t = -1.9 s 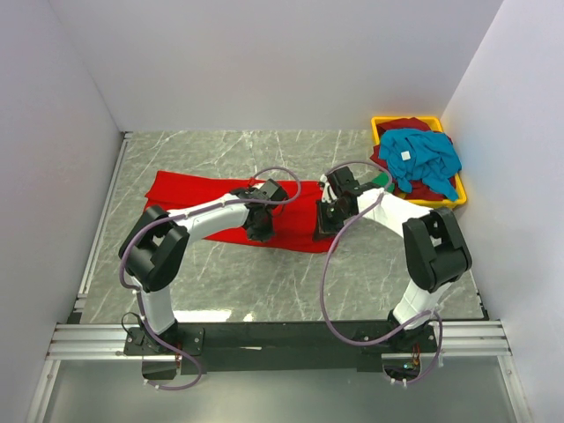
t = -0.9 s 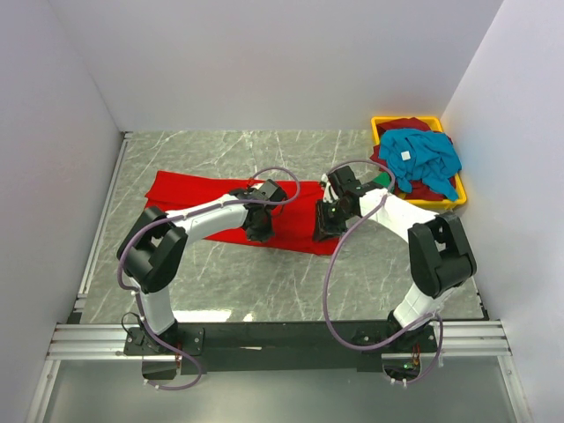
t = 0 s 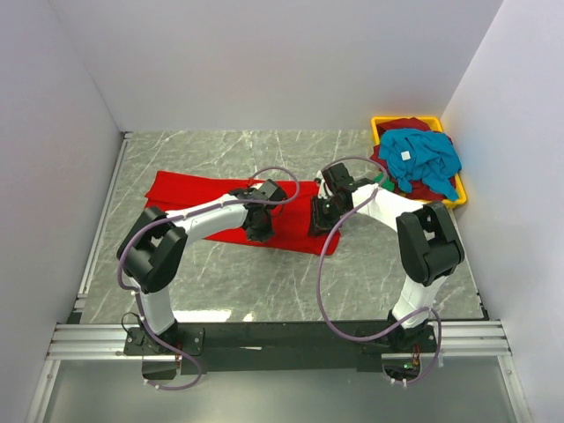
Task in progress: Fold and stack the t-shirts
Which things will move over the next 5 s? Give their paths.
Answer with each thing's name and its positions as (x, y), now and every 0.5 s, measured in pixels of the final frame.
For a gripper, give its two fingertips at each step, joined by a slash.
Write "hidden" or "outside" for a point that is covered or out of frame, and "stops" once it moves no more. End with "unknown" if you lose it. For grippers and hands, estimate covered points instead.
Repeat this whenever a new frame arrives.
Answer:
robot's left gripper: (263, 241)/(263, 241) (263, 241)/(263, 241) (262, 241)/(262, 241) (260, 242)/(260, 242) (247, 239)/(272, 235) (216, 200)/(242, 192) (199, 199)/(224, 191) (194, 202)/(218, 195) (191, 219)/(215, 211) (194, 219)/(218, 210) (196, 214)/(220, 205)
robot's right gripper: (309, 235)/(313, 235) (309, 235)/(309, 235) (311, 239)/(311, 239) (312, 239)/(312, 239) (310, 238)/(323, 238) (299, 220)/(311, 221) (298, 233)/(309, 234) (297, 229)/(309, 232) (298, 211)/(310, 214) (302, 191)/(314, 194) (301, 179)/(314, 182)

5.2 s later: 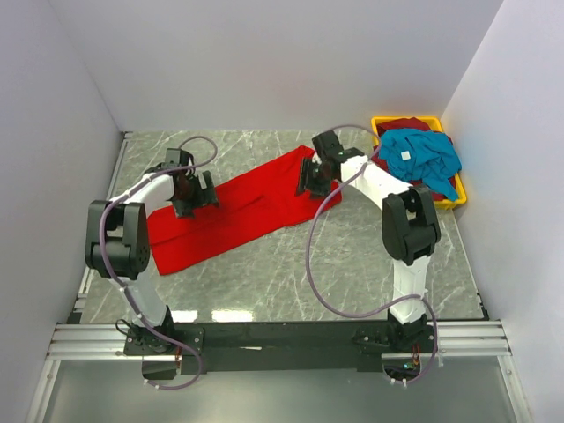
red t-shirt: (241, 211) (241, 211) (242, 215) (249, 225) (261, 230) (275, 231) stops
robot's left gripper: (195, 216)/(219, 206) (198, 221)/(221, 211) (204, 232)/(225, 220) (223, 251)/(245, 240) (245, 262)/(268, 253) (268, 262)/(291, 255) (258, 252)/(284, 246) (225, 263)/(251, 255) (212, 282)/(237, 273) (211, 280)/(233, 269) (208, 282)/(229, 271)
robot's right gripper: (297, 194)/(310, 197) (300, 203)/(312, 207) (306, 191)/(318, 195) (305, 178)/(317, 182) (302, 169)/(314, 175) (305, 163)/(316, 170) (309, 162)/(321, 169) (308, 215)/(321, 218) (296, 290)/(310, 290) (287, 319)/(300, 319) (289, 321)/(301, 322)

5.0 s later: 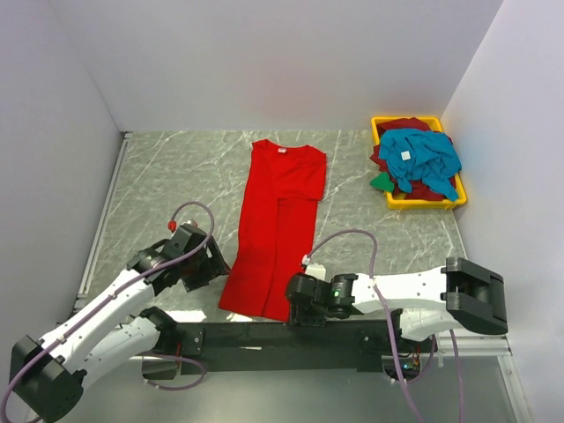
red t-shirt: (276, 231) (276, 231) (276, 231) (276, 231) (276, 231) (277, 231) (280, 231) (283, 220) (283, 208) (281, 201) (281, 198)
robot's left gripper: (208, 282)/(229, 271) (210, 285)/(230, 275) (214, 303)/(232, 295) (217, 308)/(230, 302) (225, 308)/(230, 306) (230, 306)/(230, 306) (238, 306)/(238, 306) (248, 281)/(248, 281) (255, 236)/(255, 236) (250, 205)/(250, 205) (251, 203)/(251, 203)
robot's right gripper: (289, 322)/(301, 323) (295, 319)/(300, 319) (298, 319)/(298, 319) (300, 319)/(300, 319) (300, 319)/(300, 319) (304, 319)/(304, 319) (310, 316)/(310, 316) (315, 286)/(315, 286) (313, 243)/(313, 243) (306, 212)/(306, 212) (311, 211)/(311, 211)

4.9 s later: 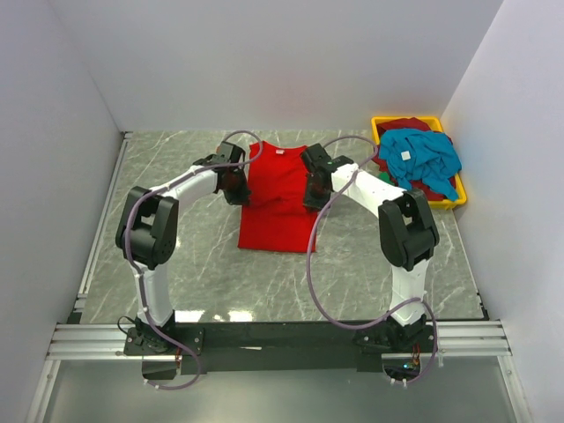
robot's left gripper: (250, 203)/(250, 203) (250, 202)/(251, 202) (235, 197)/(254, 189) (230, 223)/(248, 217) (230, 229)/(248, 224) (229, 237)/(246, 232) (232, 240)/(245, 237) (237, 244)/(244, 243) (243, 245)/(243, 245) (240, 237)/(240, 237) (236, 224)/(236, 224)
robot's right gripper: (310, 211)/(310, 211) (311, 208)/(311, 208) (307, 191)/(322, 195) (308, 231)/(322, 234) (311, 246)/(319, 249) (308, 252)/(314, 254) (309, 253)/(309, 253) (309, 253)/(309, 253) (309, 253)/(309, 253) (312, 249)/(312, 249) (318, 233)/(318, 233)

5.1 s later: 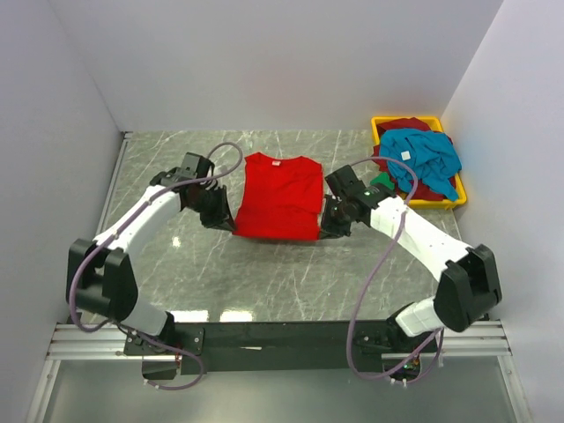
red t-shirt: (280, 198) (281, 210) (283, 212) (283, 208) (283, 205) (282, 203) (282, 203) (282, 203) (282, 203) (282, 202) (278, 199)
robot's left gripper: (235, 229)/(235, 229) (235, 241)/(235, 241) (243, 224)/(243, 224) (243, 200)/(243, 200) (243, 193)/(243, 193) (241, 189)/(241, 189) (224, 190)/(238, 179) (237, 210)/(252, 199) (238, 208)/(252, 199) (242, 201)/(256, 193) (250, 196)/(250, 196)
robot's right gripper: (321, 236)/(321, 236) (327, 244)/(327, 244) (328, 219)/(328, 219) (323, 186)/(323, 186) (318, 177)/(318, 177) (315, 177)/(315, 177) (313, 171)/(327, 176) (300, 193)/(314, 196) (297, 196)/(311, 199) (295, 195)/(310, 198) (295, 192)/(309, 195)

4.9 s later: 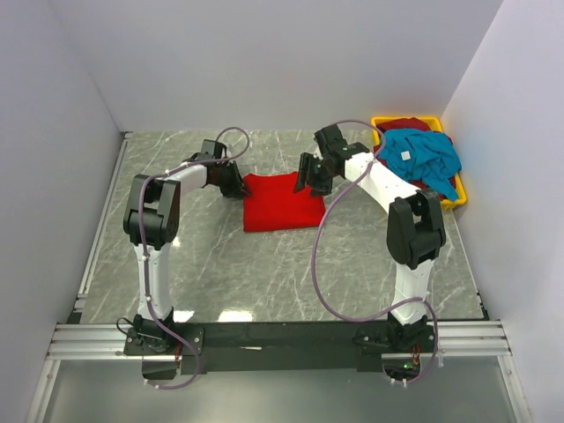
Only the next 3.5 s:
red t-shirt: (282, 201) (251, 190) (191, 170) (176, 167) (162, 163) (156, 161) stops
robot's left gripper: (250, 196)/(250, 196) (216, 186)/(216, 186) (160, 159)/(160, 159) (140, 159)/(140, 159) (126, 147)/(126, 147) (107, 142)/(135, 138) (174, 154)/(202, 147) (209, 183)/(237, 179)
robot's right gripper: (295, 192)/(309, 195) (295, 189)/(309, 192) (295, 188)/(309, 190) (295, 190)/(309, 192) (294, 195)/(309, 197) (292, 191)/(307, 194) (302, 185)/(317, 187) (317, 198)/(333, 201)

